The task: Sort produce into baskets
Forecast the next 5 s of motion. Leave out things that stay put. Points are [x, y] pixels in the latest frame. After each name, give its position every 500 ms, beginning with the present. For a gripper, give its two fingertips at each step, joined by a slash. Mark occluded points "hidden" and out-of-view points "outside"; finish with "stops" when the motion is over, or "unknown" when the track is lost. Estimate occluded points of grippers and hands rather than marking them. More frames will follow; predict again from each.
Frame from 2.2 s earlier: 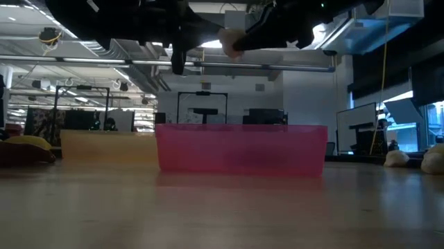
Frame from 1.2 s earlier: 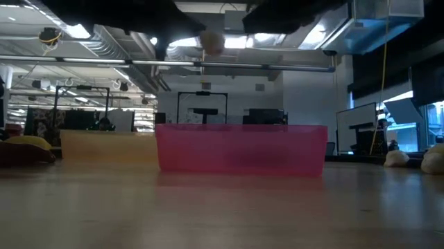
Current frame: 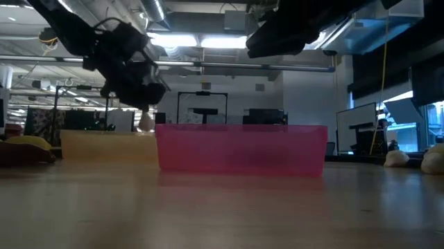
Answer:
robot's left gripper: [146, 109]/[148, 109] [153, 122]/[154, 122] [159, 134]/[161, 134] [157, 136]/[163, 137] [152, 115]/[159, 116] [166, 80]/[172, 79] [175, 72]/[180, 68] stops
robot's right gripper: [249, 46]/[250, 55] [249, 46]/[250, 56] [249, 46]/[250, 56] [249, 46]/[250, 56] [249, 46]/[250, 56] [259, 50]/[259, 57] [313, 74]/[315, 71] [337, 123]/[338, 118] [381, 152]/[372, 145] [385, 162]/[374, 153] [396, 165]/[382, 157]

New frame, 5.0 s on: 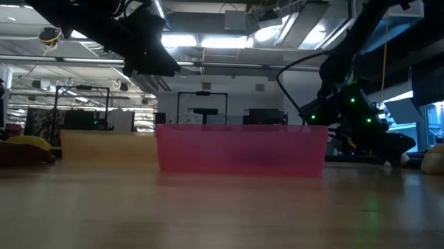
white garlic bulb: [397, 159] [397, 159] [398, 159] [385, 147] [347, 119] [297, 78] [269, 61] [254, 62] [239, 64] [235, 59] [233, 58]
robot's left gripper: [174, 74]/[180, 69] [174, 74]/[179, 69] [174, 74]/[179, 69] [174, 74]/[179, 69] [177, 73]/[181, 68] [181, 63]/[185, 58] [202, 50]/[205, 44] [228, 42]/[229, 35] [236, 42]/[238, 35] [236, 41]/[238, 34] [237, 33]/[238, 25]
robot's right gripper: [396, 165]/[382, 157] [389, 164]/[383, 160] [389, 162]/[386, 160] [377, 148]/[375, 146] [341, 116]/[341, 115] [288, 69]/[288, 70] [264, 44]/[263, 46] [240, 54]/[240, 56] [237, 49]/[237, 51] [234, 43]/[234, 45] [233, 45]/[232, 47]

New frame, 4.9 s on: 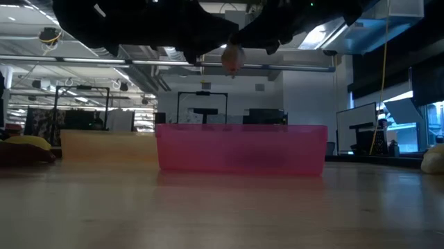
white garlic bulb: [233, 58] [232, 59] [231, 59] [229, 60] [223, 59] [203, 54] [177, 59] [166, 91] [159, 116] [154, 128] [150, 136]
robot's left gripper: [237, 35]/[238, 27] [237, 36]/[238, 28] [237, 35]/[237, 34] [237, 34]/[237, 34] [234, 30]/[234, 30] [212, 32]/[212, 31] [182, 42]/[183, 42] [173, 77]/[173, 77] [167, 108]/[167, 108] [158, 113]/[159, 113] [153, 129]/[154, 129]
robot's right gripper: [232, 43]/[232, 45] [231, 41]/[230, 44] [231, 41]/[230, 44] [230, 41]/[230, 44] [243, 24]/[241, 35] [295, 45]/[290, 57] [299, 45]/[290, 59] [298, 55]/[290, 69] [296, 56]/[289, 69] [295, 54]/[288, 67] [295, 52]/[287, 66]

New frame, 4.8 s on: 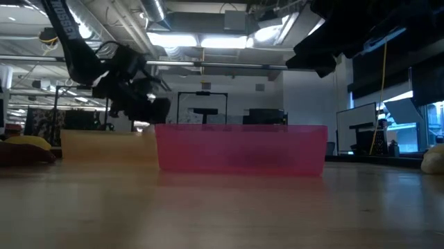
white garlic bulb: [434, 163] [434, 163] [434, 163] [434, 163] [434, 163] [434, 163] [434, 163] [434, 163] [432, 163] [380, 129] [317, 82]
robot's left gripper: [155, 121]/[155, 121] [152, 135]/[153, 135] [151, 131]/[157, 132] [155, 106]/[161, 107] [160, 94]/[165, 93] [164, 95]/[169, 94] [164, 95]/[169, 95] [164, 95]/[169, 95] [164, 95]/[169, 95] [166, 96]/[171, 94] [179, 82]/[182, 78]
robot's right gripper: [295, 52]/[287, 66] [295, 52]/[287, 65] [295, 52]/[287, 66] [296, 62]/[290, 78] [346, 95]/[337, 104] [418, 133]/[412, 131] [430, 157]/[427, 151] [432, 164]/[428, 155] [437, 169]/[433, 162] [398, 144]/[396, 142] [313, 87]/[313, 89]

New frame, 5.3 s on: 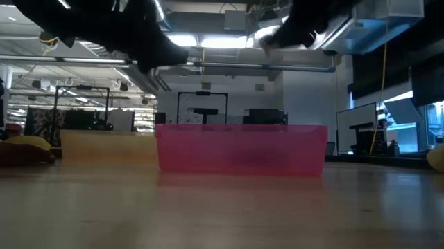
white garlic bulb: [269, 44] [246, 11] [230, 17] [227, 19] [227, 19] [227, 18] [213, 26] [187, 46] [161, 90] [150, 118] hidden
robot's left gripper: [187, 61]/[188, 55] [201, 45]/[201, 38] [219, 43]/[219, 36] [226, 38]/[226, 31] [226, 35]/[226, 34] [227, 33]/[227, 33] [217, 29]/[217, 28] [186, 53]/[186, 53] [156, 100]/[157, 100] [146, 124]/[146, 124] [143, 133]/[144, 133]
robot's right gripper: [269, 45]/[269, 49] [244, 9]/[244, 16] [226, 21]/[226, 28] [225, 21]/[226, 28] [226, 20]/[226, 28] [230, 20]/[230, 34] [259, 26]/[254, 45] [259, 40]/[252, 59] stops

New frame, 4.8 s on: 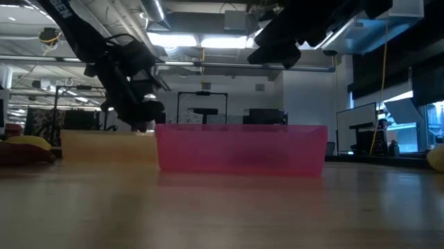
robot's left gripper: [144, 130]/[144, 130] [142, 136]/[143, 137] [140, 134]/[145, 136] [153, 107]/[158, 108] [163, 96]/[168, 95] [165, 94]/[170, 94] stops
robot's right gripper: [258, 43]/[251, 61] [259, 44]/[251, 62] [259, 43]/[251, 62] [272, 54]/[267, 68] [352, 112]/[352, 108] [376, 123]/[377, 118] [397, 127]/[403, 119] [437, 145]/[435, 130] outside/[443, 137] [440, 160]/[440, 154] outside

